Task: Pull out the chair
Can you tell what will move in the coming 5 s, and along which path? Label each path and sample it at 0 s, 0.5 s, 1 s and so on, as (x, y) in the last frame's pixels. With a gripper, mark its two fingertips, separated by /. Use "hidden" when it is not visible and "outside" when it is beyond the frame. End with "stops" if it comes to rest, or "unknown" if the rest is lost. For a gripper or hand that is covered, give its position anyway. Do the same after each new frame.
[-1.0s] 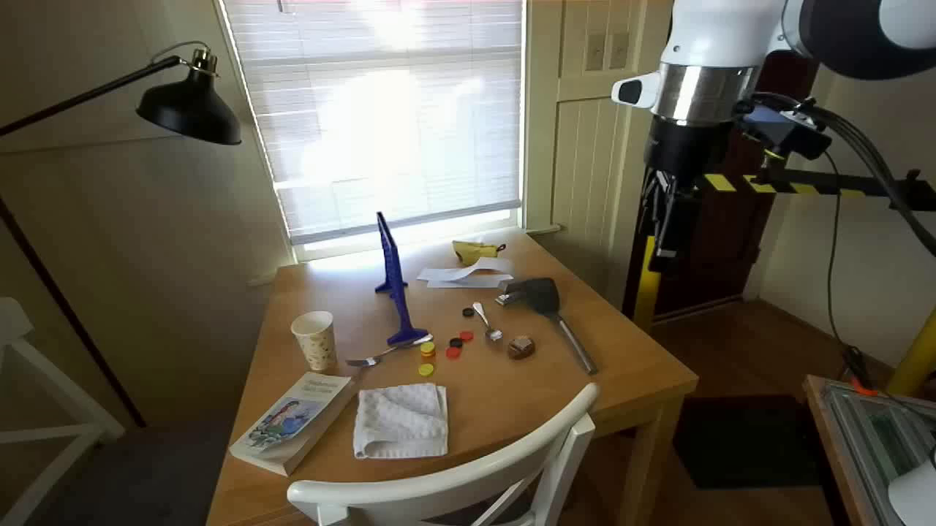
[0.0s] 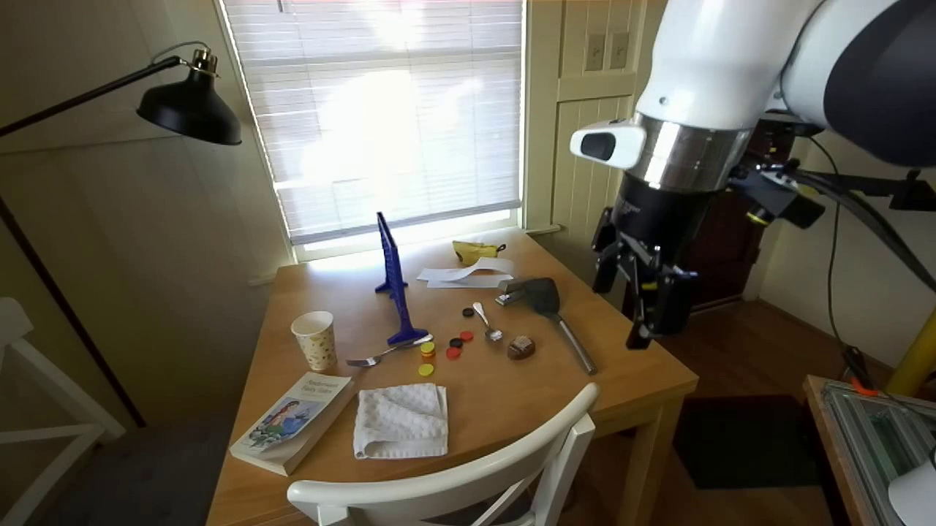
white wooden chair: (471, 482) (471, 482) (471, 482) (471, 482) (471, 482) (471, 482) (471, 483) (470, 486) (458, 496) (440, 511) (432, 518)
gripper: (600, 291)/(631, 341) (538, 378)/(583, 438) (528, 387)/(572, 447) (506, 412)/(546, 479) (480, 425)/(518, 492) (461, 433)/(491, 487) (462, 469)/(474, 490) (464, 472)/(474, 492) (467, 487)/(476, 509) outside outside

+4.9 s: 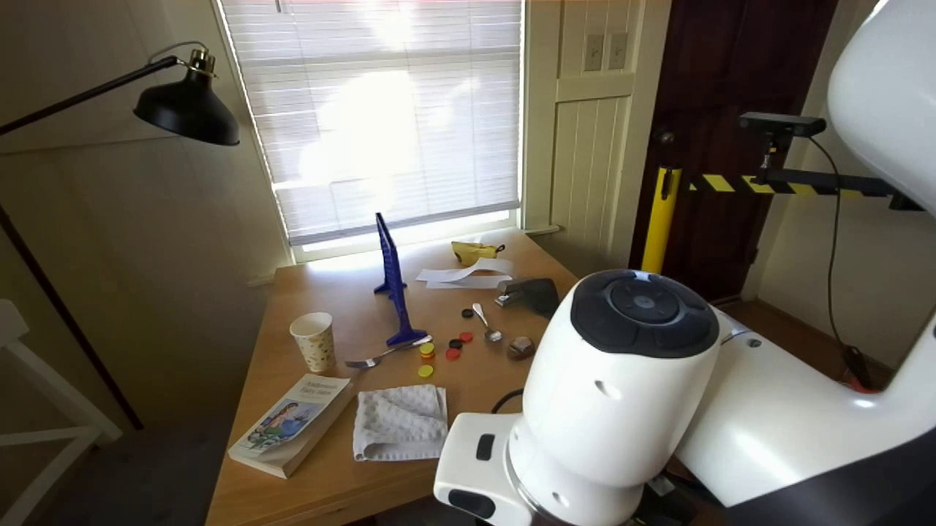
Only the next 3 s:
white wooden chair: (431, 519) (436, 517) (446, 514) (451, 514) (452, 514) (483, 514) (548, 514)
gripper: outside outside outside outside outside (552, 468)/outside (665, 277)/(759, 341)

